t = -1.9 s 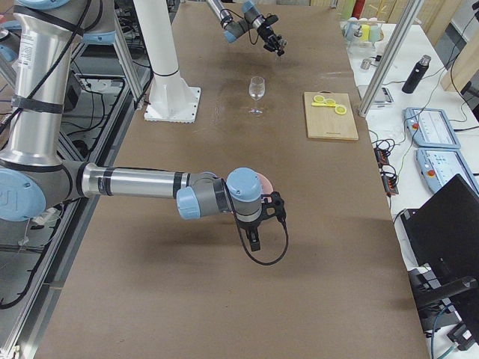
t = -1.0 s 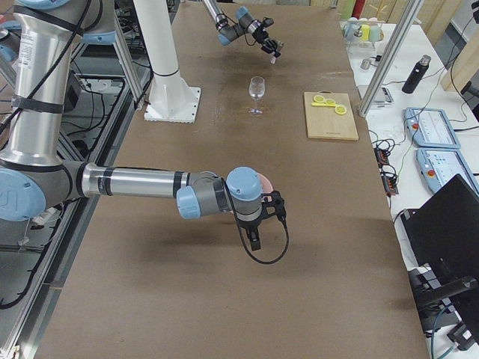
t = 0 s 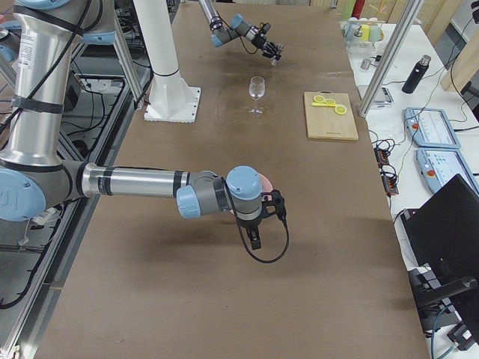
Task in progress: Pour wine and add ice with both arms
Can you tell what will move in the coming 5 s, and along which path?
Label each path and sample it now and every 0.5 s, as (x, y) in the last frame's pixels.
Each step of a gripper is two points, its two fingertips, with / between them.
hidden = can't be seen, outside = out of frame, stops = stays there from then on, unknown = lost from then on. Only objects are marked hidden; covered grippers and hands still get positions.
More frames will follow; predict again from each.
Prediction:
robot's left gripper: (279, 62)/(278, 63) (277, 58)/(276, 60) (276, 56)/(276, 58) (276, 57)/(276, 58) (276, 57)/(275, 58) (275, 55)/(274, 57) (274, 55)/(274, 57) (275, 53)/(273, 57) (274, 51)/(272, 57) (271, 48)/(268, 55) (266, 48)/(263, 55)

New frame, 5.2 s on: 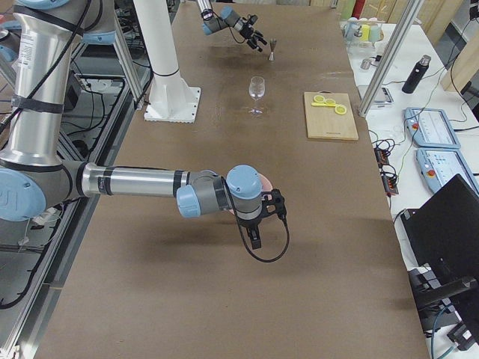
robot's left gripper: (264, 49)/(260, 56) (257, 44)/(251, 50) (264, 31)/(257, 36) (280, 11)/(273, 17) outside/(278, 2) outside/(263, 1) outside/(261, 2) stops
robot's right gripper: (249, 219)/(256, 244) (249, 219)/(256, 244) (249, 219)/(256, 244) (249, 219)/(256, 244) (249, 220)/(256, 244) (249, 220)/(256, 244) (249, 219)/(256, 244) (253, 210)/(260, 234) (256, 192)/(260, 216) (256, 175)/(256, 197) (256, 177)/(253, 196)

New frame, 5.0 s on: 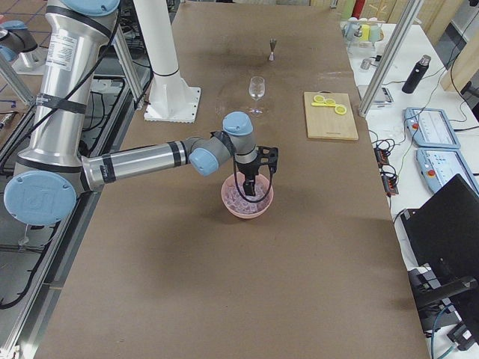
clear ice cube: (248, 200) (248, 200) (248, 200) (248, 200) (246, 198) (244, 196) (251, 179) (260, 158) (268, 135) (271, 106) (267, 90)
robot's right gripper: (256, 176)/(254, 196) (256, 181)/(252, 197) (256, 189)/(254, 203) (254, 189)/(253, 202) (252, 190)/(250, 201) (249, 192)/(248, 198) (250, 186)/(250, 191) (259, 163)/(259, 169) (274, 130)/(274, 135) (276, 100)/(276, 105) (267, 88)/(267, 92)

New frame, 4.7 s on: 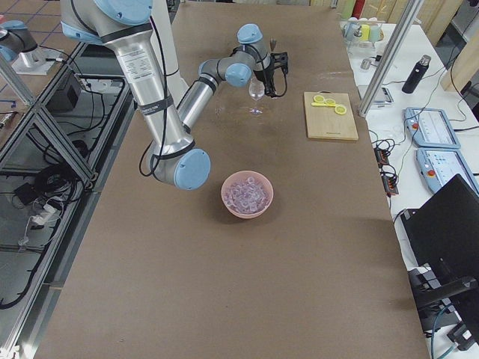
clear ice cube: (272, 95) (264, 87) (256, 79) (256, 77) (256, 74) (256, 75) (256, 78) (256, 86) (257, 94) stops
robot's right gripper: (274, 94)/(274, 98) (264, 86)/(264, 89) (257, 78)/(257, 82) (255, 75)/(255, 78) (257, 73)/(257, 76) (257, 75)/(257, 78) (257, 72)/(257, 79) (257, 67)/(256, 80) (258, 68)/(257, 81) (273, 87)/(273, 101) (280, 123)/(284, 137)

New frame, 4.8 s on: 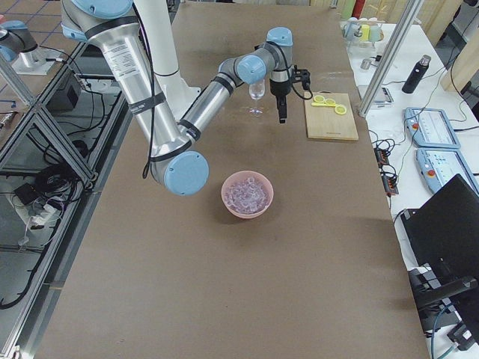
robot's right gripper: (280, 108)/(282, 122) (273, 157)/(279, 172) (255, 195)/(262, 215) (242, 227)/(248, 249) (235, 235)/(238, 259) (235, 236)/(238, 261) (235, 233)/(237, 258) stops

